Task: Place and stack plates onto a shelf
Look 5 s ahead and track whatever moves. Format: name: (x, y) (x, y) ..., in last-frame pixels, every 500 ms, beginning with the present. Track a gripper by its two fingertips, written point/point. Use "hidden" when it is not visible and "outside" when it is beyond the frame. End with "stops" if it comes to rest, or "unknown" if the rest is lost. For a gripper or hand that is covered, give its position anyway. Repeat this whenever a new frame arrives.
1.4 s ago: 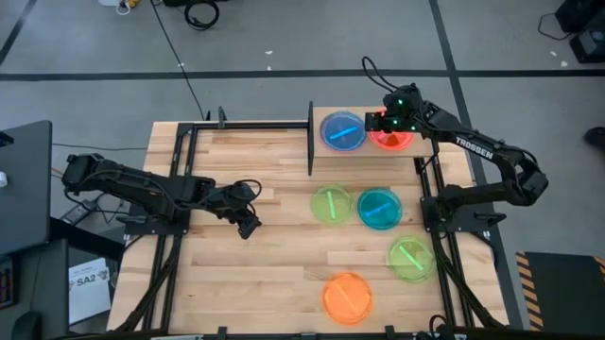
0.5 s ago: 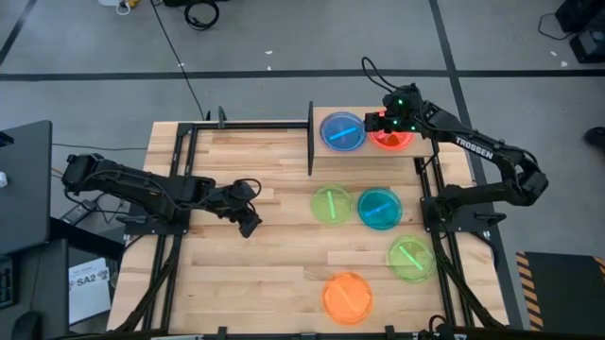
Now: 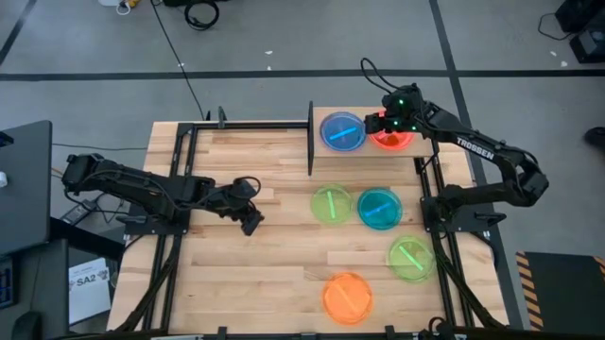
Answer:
robot's left gripper: (261, 214)/(264, 218) (267, 208)/(270, 212) (284, 208)/(288, 212) (293, 201)/(298, 204) (299, 195)/(303, 197) (315, 198)/(319, 200) (316, 197)/(320, 199) (315, 187)/(319, 190) (309, 188)/(313, 191) (309, 195)/(314, 198) (311, 197)/(311, 197)
robot's right gripper: (364, 122)/(370, 121) (367, 120)/(372, 118) (356, 151)/(359, 146) (342, 181)/(344, 175) (330, 202)/(330, 194) stops

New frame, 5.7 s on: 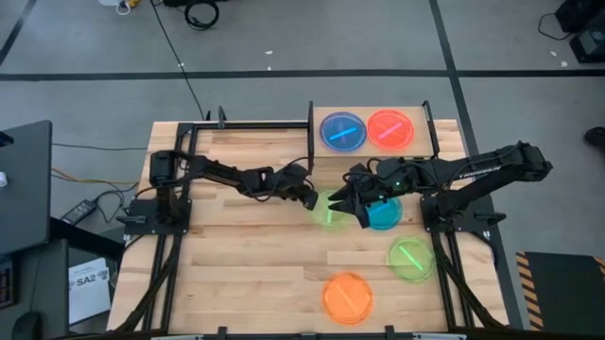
translucent green plate: (330, 210) (333, 188) (336, 166) (337, 141) (337, 113) (341, 121) (344, 127) (343, 127) (343, 128) stops
robot's left gripper: (316, 193)/(316, 194) (318, 188)/(318, 188) (316, 160)/(316, 161) (318, 115)/(318, 115) (316, 100)/(316, 100) (322, 112)/(322, 113) (325, 113)/(325, 113) (325, 115)/(325, 115) (325, 114)/(326, 115) (323, 113)/(326, 114) (322, 111)/(327, 115)
robot's right gripper: (329, 207)/(329, 200) (332, 206)/(332, 199) (339, 200)/(337, 193) stops

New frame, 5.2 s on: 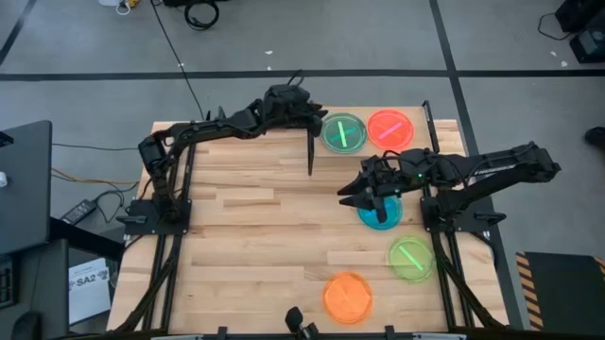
robot's left gripper: (321, 108)/(327, 112) (318, 123)/(322, 130) (326, 160)/(328, 168) (329, 176)/(331, 185) stops
robot's right gripper: (340, 202)/(338, 194) (356, 194)/(356, 187) (376, 198)/(379, 192) (403, 184)/(410, 180) (409, 182)/(416, 177) (402, 186)/(409, 182) (397, 186)/(403, 182) (395, 191)/(401, 186) (396, 201)/(402, 197) (395, 199)/(402, 195) (392, 203)/(398, 199)

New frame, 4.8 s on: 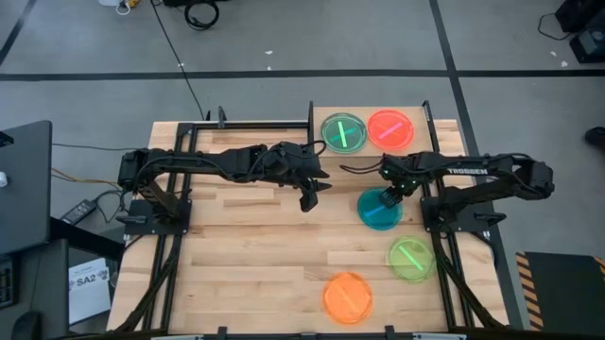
translucent teal plate: (379, 209) (379, 209) (379, 209) (378, 208) (370, 211) (363, 207) (363, 193) (372, 166) (385, 139) (392, 123) (390, 116)
robot's left gripper: (328, 177)/(330, 186) (328, 176)/(330, 186) (328, 176)/(330, 186) (328, 176)/(330, 186) (320, 176)/(322, 185) (292, 173)/(294, 182) (280, 189)/(282, 197) (280, 205)/(281, 213) (281, 210)/(281, 219) stops
robot's right gripper: (391, 199)/(397, 195) (392, 201)/(397, 197) (392, 199)/(395, 197) (392, 200)/(393, 200) (384, 197)/(384, 197) (378, 195)/(378, 195) (379, 180)/(379, 180) (391, 151)/(391, 151) (407, 128)/(407, 128) (412, 118)/(413, 118) (413, 115)/(413, 115)

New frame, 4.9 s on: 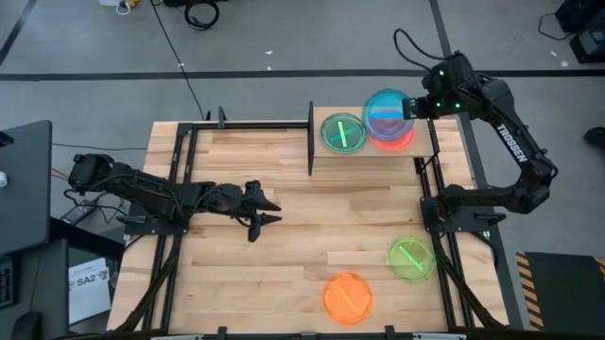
translucent teal plate: (389, 115) (398, 119) (397, 129) (396, 122) (395, 122) (395, 125) (392, 127) stops
robot's right gripper: (411, 112)/(411, 112) (422, 120)/(422, 120) (422, 130)/(422, 130) (418, 125)/(418, 125) (417, 125)/(418, 126) (416, 126)/(417, 127) (414, 126)/(419, 127) (412, 126)/(421, 128) (399, 144)/(408, 144) (385, 165)/(392, 162) (374, 189)/(379, 182)

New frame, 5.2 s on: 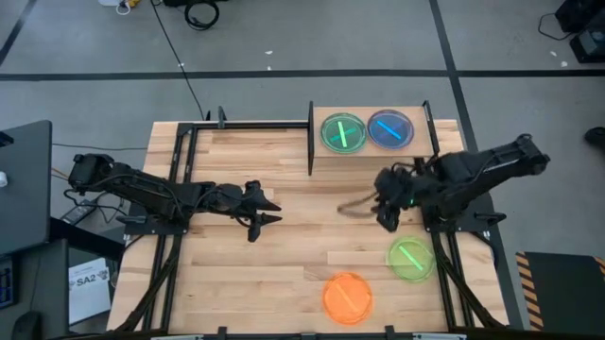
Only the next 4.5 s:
robot's right gripper: (372, 209)/(376, 201) (383, 245)/(384, 234) (399, 237)/(400, 228) (404, 238)/(405, 230) (403, 238)/(403, 230) (404, 240)/(405, 232) (403, 242)/(404, 235) (405, 242)/(405, 240) (405, 242)/(405, 242) (407, 247)/(407, 247)

